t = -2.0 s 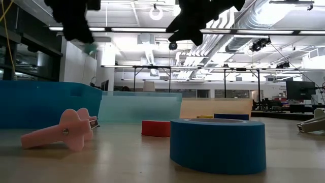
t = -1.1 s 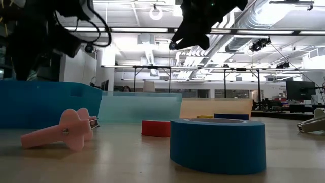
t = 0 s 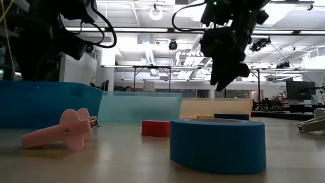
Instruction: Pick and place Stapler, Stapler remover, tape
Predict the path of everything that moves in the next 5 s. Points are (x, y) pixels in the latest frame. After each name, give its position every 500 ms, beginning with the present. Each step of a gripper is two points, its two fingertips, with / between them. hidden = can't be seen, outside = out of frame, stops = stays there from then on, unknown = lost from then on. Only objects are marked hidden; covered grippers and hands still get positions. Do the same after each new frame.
yellow staple remover: (205, 118) (205, 118) (205, 118) (205, 116) (203, 105) (201, 94) (191, 77) (167, 64) (148, 66) hidden hidden
robot's left gripper: (35, 91)/(28, 83) (43, 86)/(38, 78) (47, 86)/(42, 79) (47, 86)/(43, 79) (48, 86)/(43, 79) (48, 86)/(44, 79) (51, 86)/(47, 78) stops
robot's right gripper: (211, 86)/(217, 91) (209, 103)/(214, 105) (204, 107)/(209, 109) (201, 124)/(206, 125) (203, 127)/(205, 127) (199, 107)/(200, 108) (187, 75)/(188, 76) (161, 61)/(162, 63) (141, 70)/(142, 71) (142, 103)/(142, 103) (145, 108)/(146, 108)

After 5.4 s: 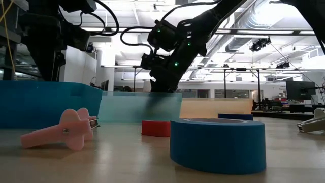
navy blue tape roll: (236, 119) (236, 119) (236, 119) (236, 119) (233, 113) (228, 103) (224, 93) (220, 93) (218, 100) (215, 106) (218, 112)
robot's left gripper: (53, 86)/(49, 79) (53, 86)/(49, 79) (55, 85)/(51, 78) (57, 85)/(50, 79) (60, 85)/(51, 78) (60, 85)/(51, 78) (59, 85)/(51, 78) (60, 83)/(53, 75) (99, 40)/(97, 25) (100, 34)/(100, 21) (100, 35)/(101, 21)
robot's right gripper: (145, 109)/(146, 108) (151, 99)/(154, 99) (196, 74)/(199, 77) (234, 84)/(228, 87) (236, 112)/(232, 112) (236, 120)/(235, 120) (230, 110)/(230, 111) (212, 73)/(212, 74) (207, 80)/(208, 81) (215, 105)/(216, 105) (222, 110)/(223, 110)

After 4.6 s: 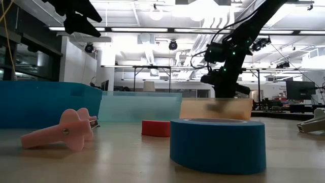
navy blue tape roll: (214, 108) (219, 113) (221, 115) stops
robot's left gripper: (100, 35)/(101, 21) (100, 35)/(101, 21) (100, 35)/(101, 20) (97, 37)/(97, 23) (96, 38)/(95, 25) (93, 41)/(91, 29) (91, 33)/(88, 19) (88, 34)/(84, 20) stops
robot's right gripper: (217, 108)/(218, 108) (222, 110)/(225, 111) (219, 105)/(225, 106) (227, 86)/(234, 88) (254, 79)/(262, 81) (273, 77)/(284, 78) (295, 95)/(310, 94) (313, 115)/outside (321, 124)/outside (320, 132)/outside (290, 121)/(295, 121)

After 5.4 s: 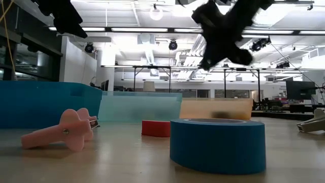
dark green staple remover: (206, 65) (161, 69) (160, 112) (161, 115) hidden hidden hidden hidden hidden hidden hidden
robot's left gripper: (86, 36)/(82, 22) (86, 36)/(82, 22) (86, 36)/(81, 23) (83, 39)/(78, 26) (83, 39)/(79, 25) (83, 39)/(79, 25) (83, 39)/(78, 25) (83, 38)/(77, 25) (80, 32)/(73, 16) (78, 27)/(72, 10) (78, 28)/(72, 10)
robot's right gripper: (202, 68)/(204, 70) (158, 70)/(160, 72) (159, 106)/(162, 107) (157, 106)/(164, 109) (164, 85)/(171, 89) (208, 66)/(215, 68) (231, 55)/(238, 57) (252, 40)/(258, 45) (259, 24)/(266, 35) outside outside

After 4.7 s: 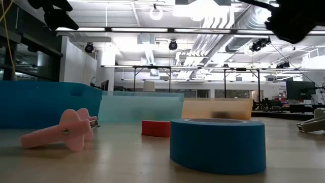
red staple remover: hidden hidden hidden hidden hidden hidden (170, 56) (167, 69) (164, 89) (166, 101) hidden
robot's left gripper: (78, 28)/(72, 10) (78, 28)/(71, 11) (75, 31)/(69, 14) (76, 31)/(69, 14) (76, 31)/(70, 15) (76, 30)/(70, 14) (77, 30)/(71, 13) (77, 30)/(73, 13) (81, 30)/(81, 13) (84, 33)/(86, 17) (88, 32)/(91, 16)
robot's right gripper: outside outside outside outside outside (294, 75)/(295, 81) (174, 47)/(176, 51) (168, 67)/(169, 69) (163, 93)/(164, 94) (165, 97)/(167, 99) (171, 85)/(173, 90)

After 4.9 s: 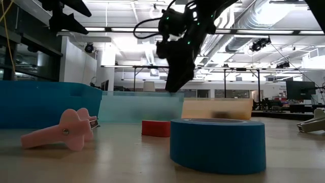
grey-beige stapler: (316, 122) (316, 122) (316, 122) (316, 122) (316, 122) (316, 122) (316, 122) (309, 116) (294, 100) (190, 34) (158, 13)
robot's left gripper: (88, 32)/(91, 16) (88, 33)/(90, 17) (88, 32)/(88, 17) (87, 30)/(83, 14) (86, 29)/(80, 13) (84, 30)/(77, 13) (84, 30)/(77, 13) (84, 30)/(77, 13) (84, 30)/(78, 13) (96, 20)/outside (131, 7)/outside
robot's right gripper: (167, 90)/(170, 94) (218, 75)/(218, 80) (265, 65)/(261, 71) (285, 61)/(277, 70) outside/(319, 109) outside/(305, 122) outside outside (309, 110)/(302, 111) (193, 40)/(194, 46) (155, 18)/(157, 24)

